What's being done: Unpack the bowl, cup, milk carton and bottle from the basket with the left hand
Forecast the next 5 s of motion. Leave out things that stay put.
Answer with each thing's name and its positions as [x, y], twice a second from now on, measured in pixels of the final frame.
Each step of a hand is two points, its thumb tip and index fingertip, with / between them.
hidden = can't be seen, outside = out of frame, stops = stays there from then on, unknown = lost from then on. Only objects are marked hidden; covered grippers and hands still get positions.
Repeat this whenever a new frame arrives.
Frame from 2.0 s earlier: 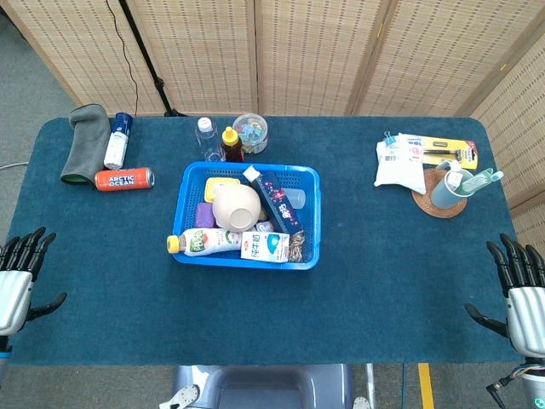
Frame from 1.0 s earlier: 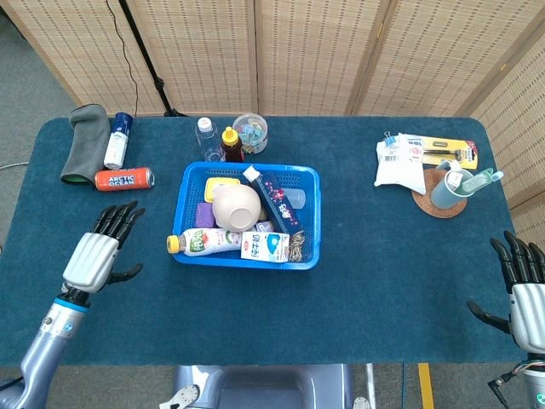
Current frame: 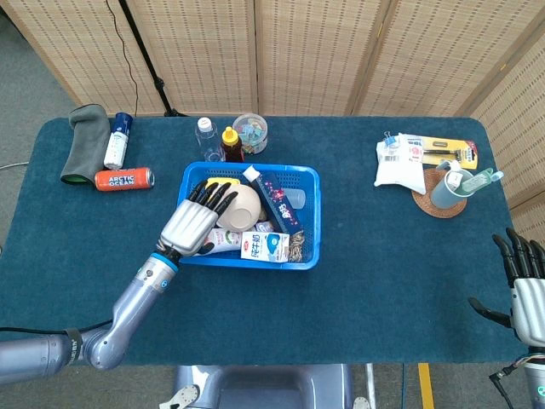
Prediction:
beige bowl: [236, 207] [236, 207] [238, 205] [235, 199] [183, 171] [132, 196] [131, 218] [115, 231] [108, 237] stops
left robot hand: [213, 245]/[237, 193] [222, 234]/[242, 185] [227, 227]/[243, 186] [221, 221]/[236, 179] [169, 198]/[175, 150] [123, 220]/[119, 176] [129, 243]/[121, 191] [145, 245]/[140, 188] [180, 230]/[186, 171] [209, 219]/[221, 169] [221, 215]/[230, 182]

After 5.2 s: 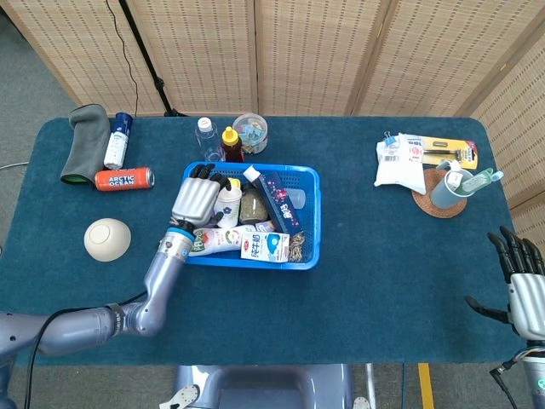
white paper cup: [227, 205] [226, 203] [223, 197] [175, 185] [143, 185] [131, 199] [126, 205] stops
left robot hand: [222, 214]/[230, 187] [225, 212]/[227, 194] [222, 209]/[221, 193] [174, 199]/[171, 183] [139, 205]/[138, 177] [147, 224]/[148, 173] [189, 247]/[197, 186] [235, 264]/[251, 203] [269, 272]/[289, 214] [282, 265]/[295, 224] [284, 255]/[290, 234]
right robot hand: [466, 297]/[489, 233] [466, 297]/[489, 233] [466, 297]/[489, 233] [464, 298]/[486, 234] [460, 300]/[481, 236] [458, 301]/[478, 237] [459, 301]/[479, 237] [461, 300]/[481, 236] [462, 300]/[483, 235] stops

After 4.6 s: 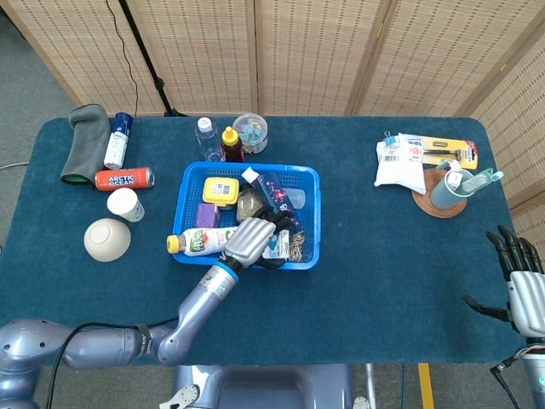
white and blue milk carton: [266, 244] [270, 239] [253, 217] [150, 181] [135, 204] [163, 264] stops
white bottle with yellow cap: [213, 240] [213, 240] [213, 240] [213, 240] [213, 240] [213, 240] [213, 240] [213, 240] [215, 239] [217, 234] [209, 226]
dark blue box: [278, 204] [285, 214] [284, 218] stops
left robot hand: [284, 261]/[295, 229] [284, 254]/[289, 235] [265, 234]/[268, 213] [163, 195]/[161, 172] [145, 213]/[141, 190] [156, 227]/[154, 170] [166, 245]/[171, 191] [176, 258]/[188, 207] [184, 253]/[197, 214] [188, 245]/[198, 220] [188, 231]/[192, 213]
right robot hand: [464, 297]/[487, 233] [464, 297]/[487, 233] [462, 298]/[485, 233] [458, 303]/[477, 238] [454, 306]/[471, 239] [456, 304]/[473, 239] stops

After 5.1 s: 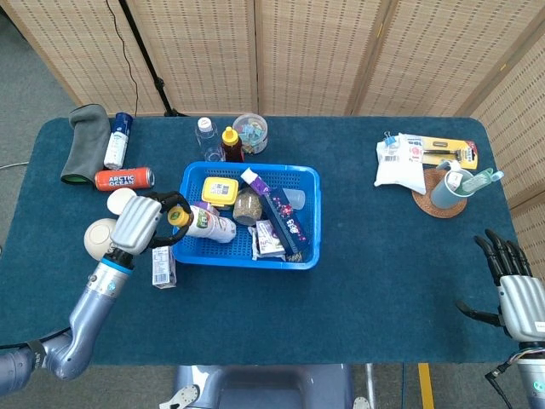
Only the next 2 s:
white bottle with yellow cap: [204, 223] [178, 202] [139, 198] [147, 212] [152, 220]
left robot hand: [187, 227]/[189, 211] [160, 208]/[160, 190] [124, 201]/[122, 182] [132, 210]/[133, 179] [115, 224]/[108, 172]

